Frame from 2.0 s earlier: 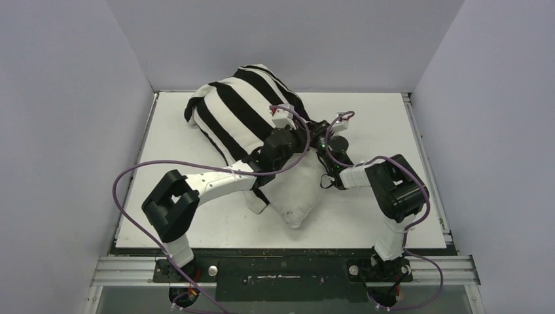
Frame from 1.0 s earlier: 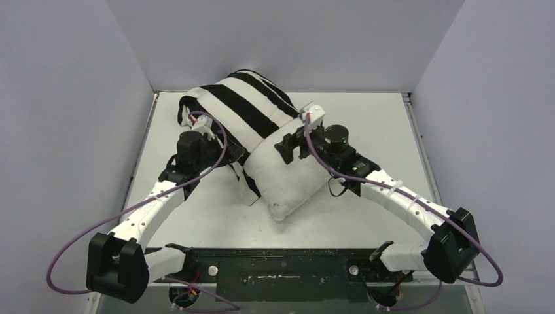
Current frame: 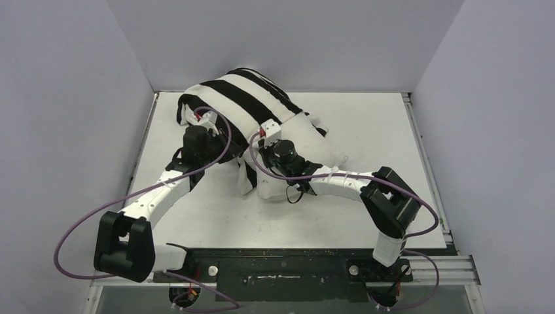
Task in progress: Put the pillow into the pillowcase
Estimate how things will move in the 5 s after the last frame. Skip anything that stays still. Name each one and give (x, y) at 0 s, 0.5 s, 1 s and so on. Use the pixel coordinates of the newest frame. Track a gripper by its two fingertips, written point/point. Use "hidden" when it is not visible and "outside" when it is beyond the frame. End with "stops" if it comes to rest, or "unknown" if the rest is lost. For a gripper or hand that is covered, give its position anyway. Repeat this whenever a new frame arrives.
white pillow: (270, 141) (264, 141) (255, 140) (245, 139) (246, 140) (248, 141) (244, 146) (239, 151) (236, 153) stops
black and white striped pillowcase: (238, 114) (230, 116) (217, 120) (205, 125) (204, 126) (202, 126) (201, 126) (199, 126) (196, 127) (197, 127) (202, 124)
robot's left gripper: (241, 149)/(243, 149) (238, 153)/(240, 153) (248, 150)/(249, 150) (250, 171)/(253, 170) (252, 129)/(265, 129) (254, 107)/(269, 109) (261, 104)/(263, 105) (304, 92)/(305, 92) (244, 104)/(259, 106) (244, 119)/(256, 122) (263, 110)/(264, 110)
robot's right gripper: (260, 148)/(262, 147) (262, 139)/(264, 138) (252, 133)/(255, 133) (247, 141)/(250, 141) (275, 126)/(289, 123) (288, 103)/(302, 101) (274, 125)/(277, 124) (270, 124)/(271, 124) (267, 127)/(269, 127) (266, 130)/(267, 130) (267, 132)/(268, 132)

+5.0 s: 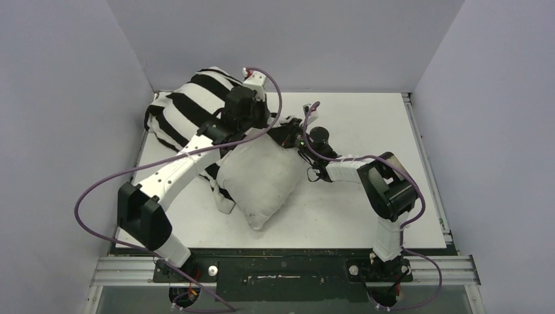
white pillow: (238, 155) (257, 150) (265, 146) (266, 145) (266, 144) (266, 141) (262, 140) (258, 139) (255, 140) stops
black and white striped pillowcase: (203, 123) (235, 113) (244, 110) (248, 108) (251, 106) (249, 105) (240, 109) (231, 112) (225, 114) stops
robot's left gripper: (269, 113)/(271, 113) (293, 134)/(294, 135) (298, 119)/(308, 120) (233, 124)/(244, 124) (215, 145)/(226, 143) (223, 141)/(235, 145) (236, 139)/(237, 139) (236, 127)/(238, 128) (234, 155)/(235, 155) (229, 154)/(242, 157) (266, 147)/(282, 165)
robot's right gripper: (268, 130)/(269, 130) (285, 124)/(286, 124) (305, 122)/(314, 127) (277, 116)/(300, 109) (242, 159)/(262, 142) (255, 148)/(256, 147) (255, 146)/(257, 144) (256, 123)/(258, 123) (249, 132)/(251, 131) (263, 134)/(283, 132) (309, 124)/(333, 129)

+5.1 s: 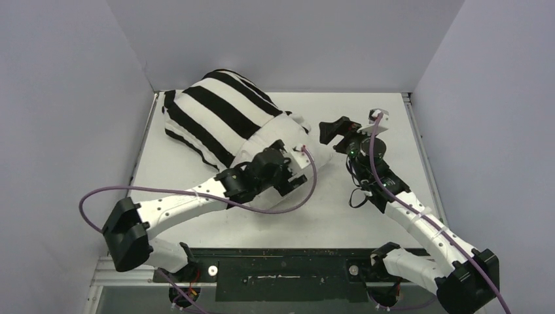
white pillow: (253, 141) (251, 135) (242, 115) (240, 107) (238, 106) (241, 109) (254, 109) (268, 117) (274, 117) (281, 118) (291, 119)
black and white striped pillowcase: (222, 115) (216, 114) (205, 112) (202, 112) (202, 113) (211, 117) (241, 123) (243, 119) (247, 120) (253, 121) (265, 122)
robot's left gripper: (278, 155)/(293, 177) (284, 152)/(285, 154) (250, 98)/(252, 99) (241, 89)/(244, 90) (239, 89)/(242, 89) (229, 100)/(232, 101) (227, 96)/(231, 97) (220, 89)/(236, 93) (220, 107)/(232, 106) (228, 113)/(239, 112) (251, 118)/(253, 118)
robot's right gripper: (321, 123)/(345, 130) (332, 131)/(354, 138) (317, 150)/(331, 157) (269, 134)/(279, 140) (253, 128)/(257, 131) (269, 113)/(270, 114) (283, 125)/(285, 125) (297, 117)/(299, 117) (304, 119)/(306, 119) (307, 121)/(309, 121) (311, 121)/(312, 121)

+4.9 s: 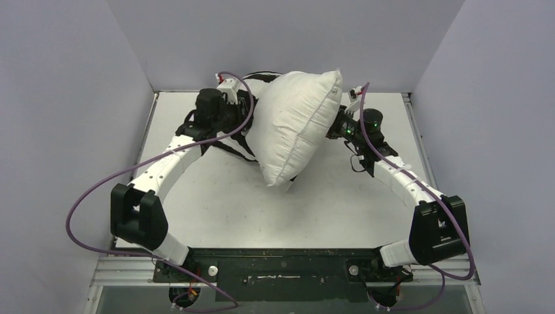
white pillow: (290, 121) (300, 99) (311, 76) (321, 57) (326, 57) (332, 57) (319, 54) (292, 49) (288, 71) (293, 104) (298, 136)
black and white striped pillowcase: (263, 121) (281, 123) (298, 125) (305, 126) (320, 123) (336, 119) (322, 117) (285, 114) (265, 124) (253, 138) (240, 153)
robot's left gripper: (249, 120)/(254, 120) (298, 63)/(299, 63) (314, 78)/(315, 79) (287, 43)/(289, 43) (307, 80)/(308, 81) (292, 65)/(294, 65) (268, 27)/(270, 27) (265, 27)/(267, 27) (254, 47)/(256, 48) (267, 141)/(273, 145) (262, 121)/(273, 126)
robot's right gripper: (310, 121)/(311, 122) (377, 18)/(379, 19) outside (352, 33)/(353, 33) (332, 13)/(333, 13) outside (316, 7)/(317, 7) (332, 17)/(333, 17) (302, 102)/(303, 101) (322, 163)/(343, 165) (339, 120)/(365, 121)

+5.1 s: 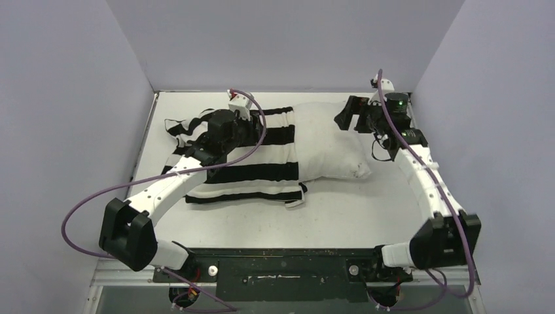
white pillow: (299, 146) (277, 153) (265, 155) (265, 155) (261, 156) (264, 151) (263, 146) (263, 147) (262, 146) (261, 144) (260, 140)
black and white striped pillowcase: (236, 157) (227, 146) (215, 133) (213, 132) (211, 130) (235, 116) (233, 116) (235, 115) stops
robot's left gripper: (254, 126)/(265, 128) (251, 114)/(257, 114) (273, 93)/(284, 97) (272, 117)/(282, 122) (285, 120)/(286, 120) (303, 149)/(304, 150) (272, 118)/(282, 121) (207, 152)/(215, 148) (205, 163)/(212, 157) (214, 172)/(223, 165) (220, 168)/(222, 167)
robot's right gripper: (336, 119)/(359, 120) (305, 166)/(319, 166) (311, 156)/(331, 154) (301, 130)/(315, 130) (292, 140)/(293, 141) (293, 138)/(294, 139) (305, 127)/(317, 133) (268, 133)/(293, 126) (229, 161)/(249, 143) (241, 154)/(243, 152) (240, 150)/(242, 149)

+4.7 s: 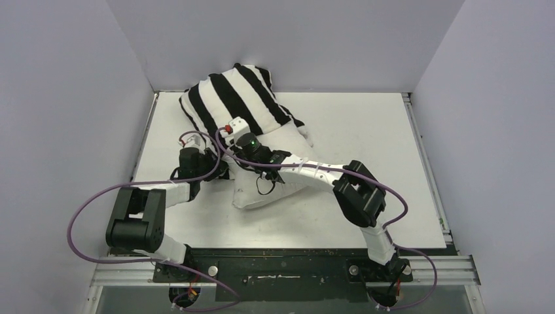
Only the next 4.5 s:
robot's left gripper: (220, 168)/(226, 164) (224, 170)/(225, 169) (228, 189)/(230, 188) (222, 187)/(230, 183) (239, 119)/(254, 122) (254, 119)/(268, 126) (257, 118)/(271, 130) (259, 113)/(273, 127) (264, 122)/(271, 130) (276, 120)/(278, 122)
robot's right gripper: (240, 152)/(242, 151) (241, 138)/(244, 138) (240, 134)/(242, 134) (248, 139)/(256, 135) (270, 140)/(289, 132) (273, 141)/(293, 132) (276, 143)/(296, 135) (280, 145)/(298, 136) (279, 144)/(298, 136) (278, 130)/(279, 130)

